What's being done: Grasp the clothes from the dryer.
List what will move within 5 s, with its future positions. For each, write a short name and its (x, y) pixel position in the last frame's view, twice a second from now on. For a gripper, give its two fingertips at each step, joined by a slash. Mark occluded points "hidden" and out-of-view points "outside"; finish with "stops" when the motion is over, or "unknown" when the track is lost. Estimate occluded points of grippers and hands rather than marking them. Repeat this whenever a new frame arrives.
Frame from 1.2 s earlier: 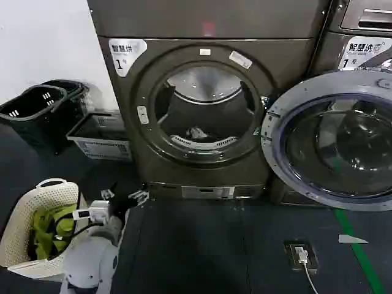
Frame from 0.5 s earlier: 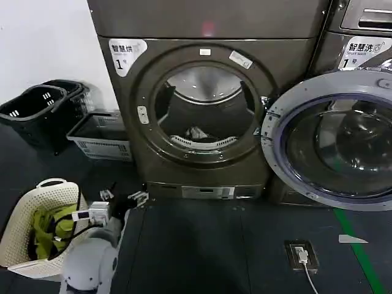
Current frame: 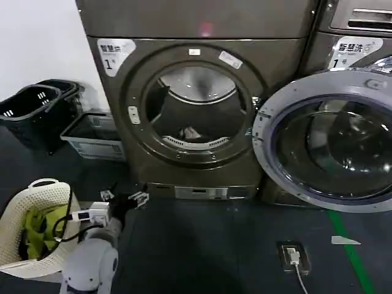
dark garment with gray patch: (192, 135) (185, 135) (175, 136) (172, 136) (171, 141) (170, 147) (170, 153) (170, 162) (168, 173) (169, 184) (170, 192)
robot's left gripper: (119, 185)/(142, 186) (120, 185)/(143, 185) (123, 185)/(146, 186) (123, 183)/(146, 184) (124, 183)/(147, 184) (124, 184)/(147, 185) (123, 182)/(146, 183) (123, 184)/(146, 185) (125, 185)/(147, 186) (128, 184)/(150, 186) (136, 177)/(156, 182)

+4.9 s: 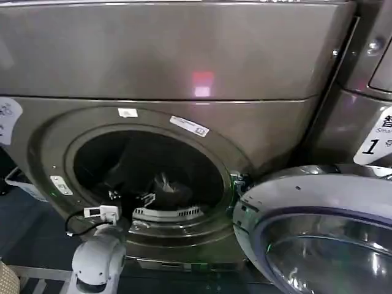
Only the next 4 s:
dark garment with gray patch: (170, 192) (170, 192) (170, 192) (170, 192) (170, 192) (170, 192) (177, 184) (183, 175) (181, 173)
robot's left gripper: (134, 178)/(155, 181) (155, 165)/(167, 180) (167, 172)/(170, 190) (166, 177)/(165, 196) (165, 187)/(164, 197) (165, 193)/(165, 193) (175, 175)/(175, 175) (171, 135)/(171, 135) (162, 132)/(162, 132)

